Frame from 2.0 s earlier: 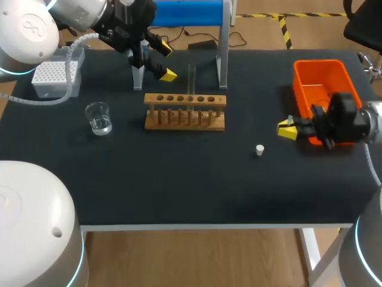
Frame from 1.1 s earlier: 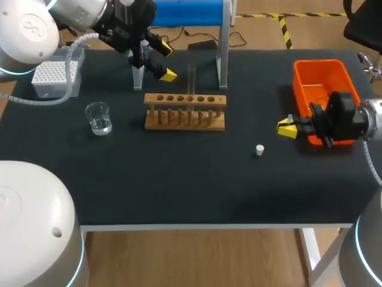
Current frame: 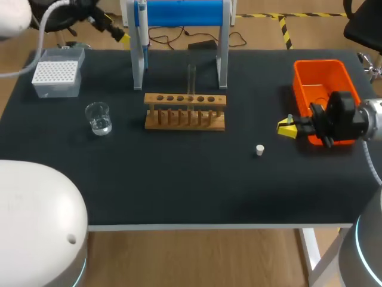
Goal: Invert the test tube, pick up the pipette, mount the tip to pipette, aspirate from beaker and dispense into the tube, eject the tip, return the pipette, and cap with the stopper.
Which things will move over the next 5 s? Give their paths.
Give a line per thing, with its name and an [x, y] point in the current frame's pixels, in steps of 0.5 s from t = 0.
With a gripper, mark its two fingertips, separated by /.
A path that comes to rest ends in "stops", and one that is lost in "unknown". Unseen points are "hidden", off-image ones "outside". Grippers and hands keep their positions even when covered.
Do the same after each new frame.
robot's left gripper: [113, 24]/[128, 38] [115, 19]/[137, 29] [124, 13]/[149, 22] [129, 14]/[155, 20] [129, 11]/[156, 15] [133, 14]/[157, 15] [137, 18]/[156, 18] [135, 16]/[153, 15] stops

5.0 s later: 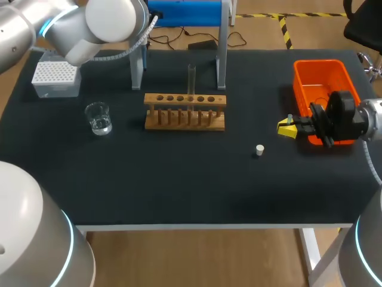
white and blue pipette: [142, 27] [142, 21] [142, 15] [142, 10] [139, 6] [135, 3] [144, 7] [160, 17] [174, 27] [177, 37] [182, 38]
robot's left gripper: [136, 15]/[151, 14] [140, 15]/[148, 15] [142, 11]/[149, 11] outside outside outside outside outside/[169, 0] [184, 9]/[185, 15] [184, 23]/[184, 29] [190, 25]/[188, 30]

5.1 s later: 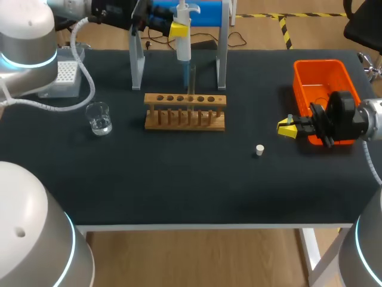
white and blue pipette: [183, 38] [184, 25] [187, 23] stops
translucent blue pipette tip: [288, 123] [288, 123] [288, 123] [288, 123] [283, 121] [271, 115] [258, 110] [247, 107] [243, 105] stops
robot's left gripper: [190, 23]/[189, 28] [192, 9]/[190, 15] [196, 7]/[194, 13] stops
robot's right gripper: [276, 129]/[276, 128] [276, 129]/[276, 128] [276, 129]/[276, 128] [276, 129]/[276, 128] [276, 129]/[276, 128] [271, 126]/[271, 125] [247, 116]/[247, 115] [233, 112]/[233, 110] stops

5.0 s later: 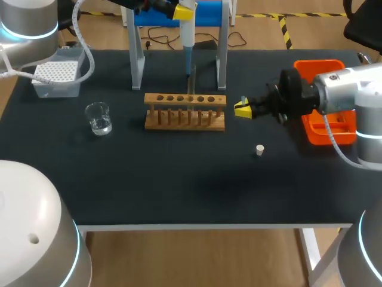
white and blue pipette: [187, 23] [188, 23] [189, 27] [188, 31] [185, 30] stops
translucent blue pipette tip: [243, 105] [243, 105] [243, 105] [243, 105] [243, 105] [243, 105] [243, 105] [243, 105] [241, 105] [234, 103] [219, 99]
robot's left gripper: [196, 7]/[194, 13] [196, 7]/[194, 13] [199, 8]/[197, 14] [194, 14]/[194, 21] [192, 13]/[192, 20] stops
robot's right gripper: [233, 112]/[232, 110] [233, 112]/[232, 110] [233, 112]/[233, 110] [233, 112]/[233, 110] [233, 112]/[233, 110] [233, 112]/[233, 110] [233, 112]/[233, 110] [233, 112]/[233, 110] [233, 112]/[233, 110] [226, 109]/[225, 108] [208, 105]/[208, 104]

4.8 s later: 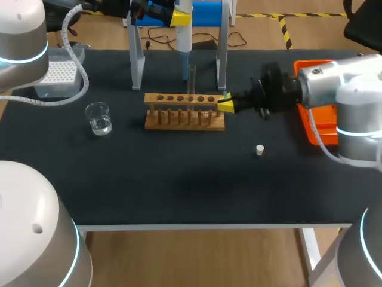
translucent blue pipette tip: [225, 100] [209, 97] [199, 96] [188, 94] [186, 92] [186, 91] [186, 91] [186, 91] [185, 89] stops
robot's right gripper: [216, 107]/[216, 105] [199, 103]/[199, 102] [185, 103]/[185, 101] [178, 100]/[178, 98] [174, 97]/[175, 96] [175, 96]/[175, 94] [174, 96]/[175, 95] [174, 95]/[174, 93] [174, 93]/[174, 91] [174, 90]/[174, 89] [173, 90]/[174, 82]

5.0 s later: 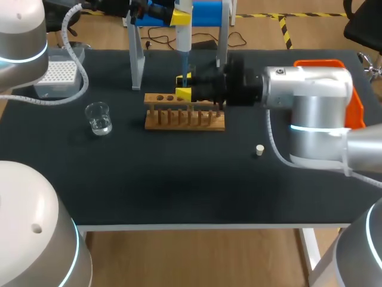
white and blue pipette: [184, 28] [184, 28] [184, 28] [184, 28] [184, 28] [180, 28] [144, 28] [107, 30] [85, 32] [80, 33] [79, 33]
translucent blue pipette tip: [185, 87] [185, 88] [185, 88] [185, 88] [185, 88] [181, 88] [148, 89] [117, 89] [98, 89] [94, 88] [93, 87]
robot's left gripper: [192, 11]/[191, 17] [192, 11]/[191, 17] [192, 11]/[191, 17] [192, 11]/[191, 17] [192, 11]/[191, 17] [191, 11]/[190, 17] [150, 12]/[149, 18] [110, 13]/[109, 19] [88, 17]/[87, 23] [83, 18]/[82, 24] [83, 18]/[82, 24]
robot's right gripper: [173, 90]/[174, 82] [186, 110]/[185, 89] [201, 115]/[200, 94] stops

